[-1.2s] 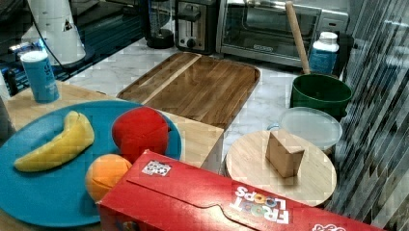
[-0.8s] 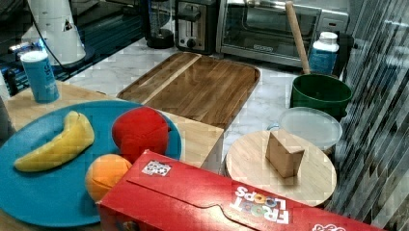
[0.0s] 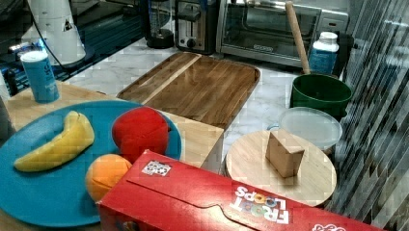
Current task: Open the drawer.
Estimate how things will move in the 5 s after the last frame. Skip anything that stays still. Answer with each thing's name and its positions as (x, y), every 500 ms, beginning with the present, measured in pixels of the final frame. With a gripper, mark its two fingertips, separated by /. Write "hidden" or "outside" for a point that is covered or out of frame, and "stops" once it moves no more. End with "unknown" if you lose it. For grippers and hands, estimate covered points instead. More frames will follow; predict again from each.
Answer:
robot gripper: outside outside (156, 71)/(184, 56) (168, 82)/(193, 67) (163, 92)/(188, 76) (155, 100)/(180, 85) (146, 108)/(172, 94) (141, 114)/(169, 100) (138, 117)/(169, 105) (140, 117)/(172, 106) (157, 104)/(183, 95)

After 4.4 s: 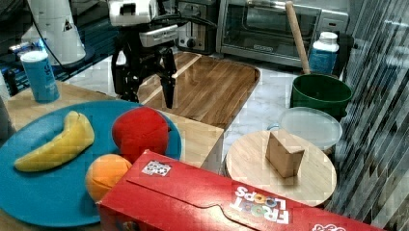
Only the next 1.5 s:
robot gripper: (136, 119)/(169, 108) (153, 107)/(181, 97) (170, 94)/(193, 86) (188, 81)/(204, 75)

